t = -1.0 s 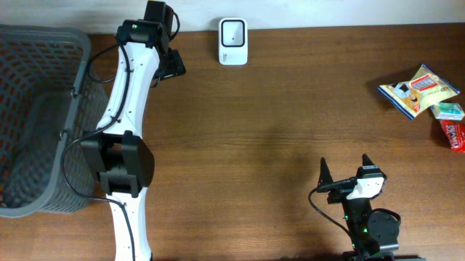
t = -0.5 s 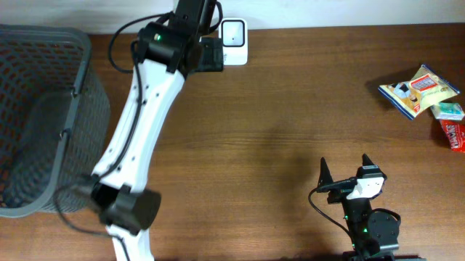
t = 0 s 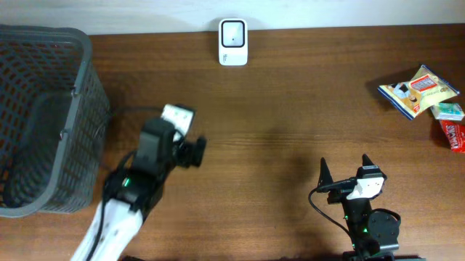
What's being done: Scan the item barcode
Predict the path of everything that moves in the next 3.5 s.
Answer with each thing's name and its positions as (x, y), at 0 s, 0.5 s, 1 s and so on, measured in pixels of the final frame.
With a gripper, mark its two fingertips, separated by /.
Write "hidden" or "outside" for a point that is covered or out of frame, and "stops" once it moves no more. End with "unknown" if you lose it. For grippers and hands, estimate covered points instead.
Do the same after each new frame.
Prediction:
left gripper: (161, 126)/(203, 138) (122, 161)/(169, 162) (110, 163)/(155, 161) stops

